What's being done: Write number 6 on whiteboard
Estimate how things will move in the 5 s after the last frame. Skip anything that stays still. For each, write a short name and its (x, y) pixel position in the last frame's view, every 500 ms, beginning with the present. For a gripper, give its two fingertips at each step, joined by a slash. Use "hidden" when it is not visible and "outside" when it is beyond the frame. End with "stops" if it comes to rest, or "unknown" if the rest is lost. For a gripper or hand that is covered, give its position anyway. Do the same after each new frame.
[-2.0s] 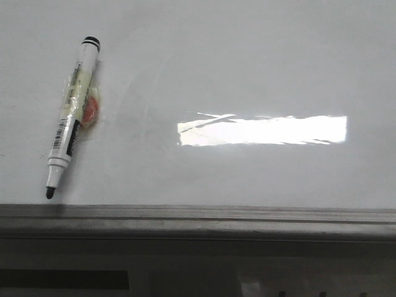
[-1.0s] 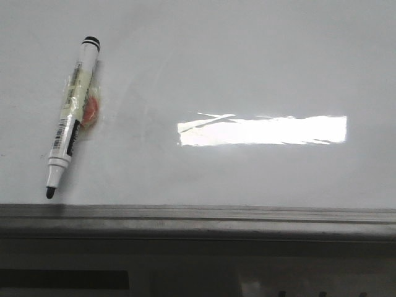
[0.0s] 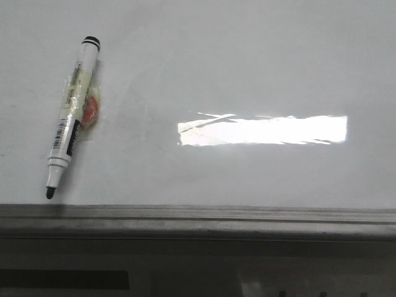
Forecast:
white marker with taped red magnet: (72, 115) (72, 115) (72, 115) (72, 115) (72, 115) (73, 115) (78, 112) (104, 102) (125, 94) (145, 89) (148, 99)
left gripper: outside outside outside outside (68, 128)/(49, 124) (75, 138)/(57, 130) (87, 151)/(69, 139) (97, 152)/(80, 136) (107, 153)/(91, 131) (119, 157)/(103, 128) (125, 170)/(107, 136)
right gripper: outside outside outside outside outside outside outside outside outside (184, 65)/(229, 63) (145, 65)/(181, 65)

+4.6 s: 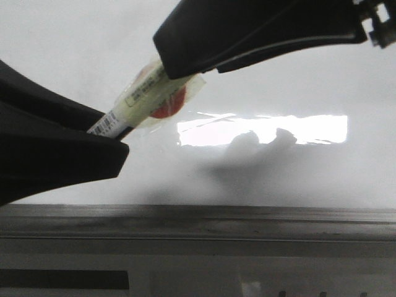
white marker with taped red magnet: (150, 90) (147, 101) (170, 105) (205, 16) (177, 47) (186, 48) (168, 48) (135, 67) (129, 65) (127, 64) (95, 80)
left gripper: (124, 160)/(106, 130) (126, 173)/(108, 137) (93, 124)/(68, 88) outside outside outside (55, 87)/(27, 58) (115, 115)/(82, 83) (110, 126)/(86, 100) (112, 136)/(87, 110) (91, 142)/(64, 124)
right gripper: (162, 58)/(213, 57) (141, 67)/(173, 67) (165, 70)/(192, 69) outside (176, 17)/(205, 21) (184, 17)/(217, 19) (168, 11)/(202, 10) (130, 24)/(174, 24) (123, 21)/(169, 22) (119, 20)/(166, 21) (112, 5)/(170, 21)

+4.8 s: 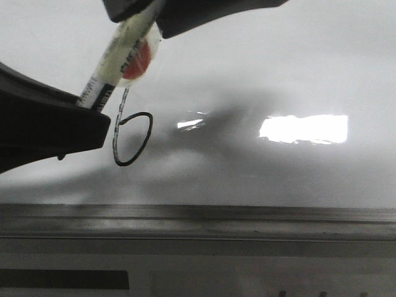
white marker with taped red magnet: (119, 59) (59, 112) stops
left gripper: (106, 132)/(79, 110) (68, 158)/(42, 145) (90, 133)/(2, 65) (29, 58)/(1, 80) outside outside outside outside outside outside outside
right gripper: (110, 9)/(161, 25) (116, 0)/(184, 15) (113, 0)/(184, 19) outside outside outside outside outside outside outside outside

